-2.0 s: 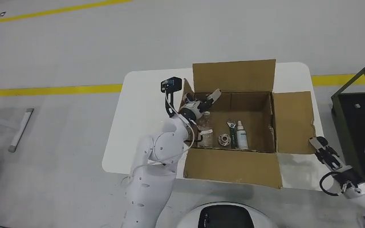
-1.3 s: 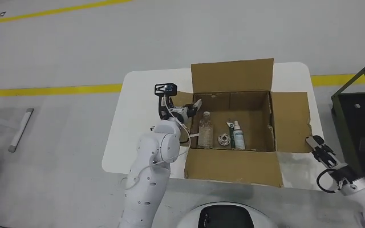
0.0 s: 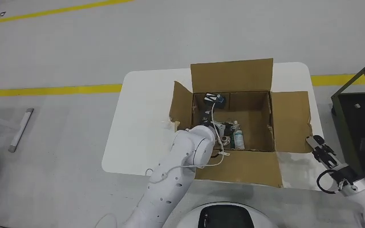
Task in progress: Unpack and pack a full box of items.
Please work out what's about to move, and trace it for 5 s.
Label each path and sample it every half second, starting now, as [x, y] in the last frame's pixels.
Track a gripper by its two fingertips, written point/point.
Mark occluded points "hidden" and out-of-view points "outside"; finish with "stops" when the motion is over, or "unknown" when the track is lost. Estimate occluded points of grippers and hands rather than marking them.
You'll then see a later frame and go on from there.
clear plastic water bottle: [205, 131] [205, 131] [204, 131] [204, 131] hidden hidden hidden hidden hidden hidden [217, 116]
robot's left gripper: [206, 116]/[240, 127] [205, 117]/[240, 128] [202, 121]/[235, 131] [199, 120]/[230, 127] [194, 120]/[225, 127] [192, 123]/[222, 130] [196, 125]/[216, 130] [193, 124]/[219, 132] [199, 126]/[212, 129] [212, 119]/[227, 122] [210, 101]/[228, 104]
robot's right gripper: [306, 137]/[306, 137] [304, 137]/[305, 137] [304, 137]/[304, 137] [305, 137]/[305, 137] [305, 137]/[305, 137] [305, 137]/[305, 137] [306, 138]/[306, 138] [305, 138]/[305, 138] [304, 138]/[304, 138] [303, 138]/[304, 138] [317, 134]/[328, 138]

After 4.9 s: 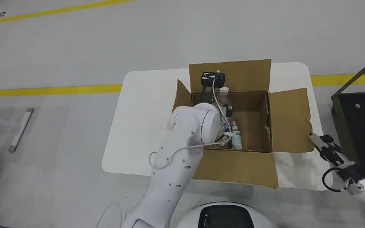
clear plastic water bottle: [223, 116] [193, 116] [164, 117] [142, 119] [150, 128] [158, 137] [168, 153] stops
robot's left gripper: [213, 105]/[230, 108] [177, 76]/[197, 75] [125, 81]/[145, 78] [131, 115]/[148, 114] [138, 131]/[153, 131] [145, 133]/[160, 134] [151, 144]/[164, 147] [153, 149]/[167, 152] [145, 145]/[175, 150] stops
robot's right gripper: [310, 135]/[319, 138] [340, 126]/[351, 126] [319, 129]/[331, 126] [316, 128]/[328, 125] [313, 128]/[325, 126] [312, 128]/[324, 126] [312, 128]/[324, 126] [312, 124]/[324, 121] [269, 126]/[288, 112] [250, 121]/[250, 121] [247, 116]/[247, 115]

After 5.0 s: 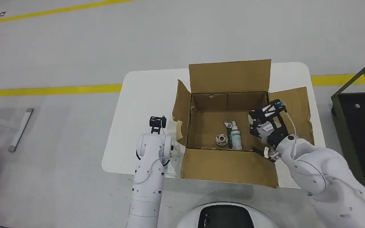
white spray bottle: [236, 136] [236, 136] [236, 136] [236, 136] [236, 136] [236, 135] [235, 131] [234, 126] [234, 110] [258, 106] [340, 92]
robot's right gripper: [247, 116]/[247, 115] [238, 114]/[238, 114] [236, 119]/[236, 119] [232, 129]/[239, 126] [227, 135]/[243, 129] [225, 136]/[243, 130] [229, 135]/[238, 131] [229, 127]/[238, 124] [231, 102]/[239, 101] [236, 103]/[243, 101] [342, 72]/[354, 73]

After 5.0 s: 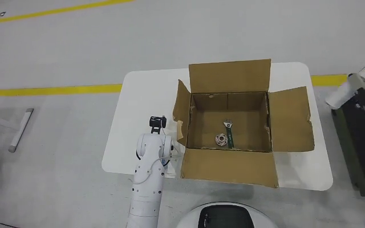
white spray bottle: [346, 91] [340, 139] [307, 160] [298, 162] [297, 162] [297, 162] [297, 162] hidden hidden hidden [297, 162]
robot's left gripper: [144, 145]/[174, 148] [144, 145]/[174, 148] [144, 145]/[174, 148] [144, 145]/[174, 148] [141, 142]/[172, 144] [137, 138]/[169, 139] stops
robot's right gripper: [349, 75]/[361, 76] [327, 134]/[340, 136] [297, 152]/[309, 152] [290, 154]/[304, 154] [287, 149]/[311, 150] [328, 107]/[347, 111] [265, 102]/[265, 102] [230, 114]/[230, 114] [227, 115]/[227, 115] [229, 121]/[229, 121] [222, 124]/[230, 123]

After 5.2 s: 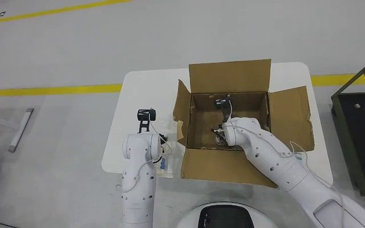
robot's right gripper: [221, 125]/[232, 123] [221, 128]/[233, 125] [224, 128]/[228, 127] [225, 121]/[227, 120] [226, 119]/[227, 119] [222, 126]/[233, 123] [213, 129]/[244, 121] [214, 128]/[243, 122] [218, 129]/[238, 124] [222, 129]/[236, 126] [223, 130]/[232, 128]

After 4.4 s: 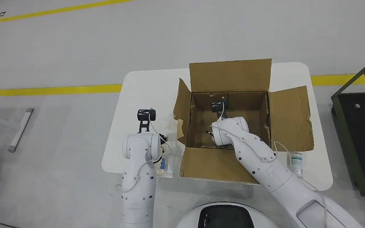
green-handled adjustable wrench: hidden hidden hidden hidden hidden [216, 121] [225, 112] [241, 105] [240, 109] [226, 116] [215, 121]
robot's right gripper: [222, 129]/[236, 126] [223, 130]/[233, 127] [226, 128]/[227, 128] [218, 123]/[219, 123] [217, 118]/[218, 118] [214, 119]/[214, 119] [216, 113]/[216, 113] [250, 102]/[249, 102] [247, 103]/[247, 103] [245, 108]/[245, 108] [222, 120]/[223, 120]

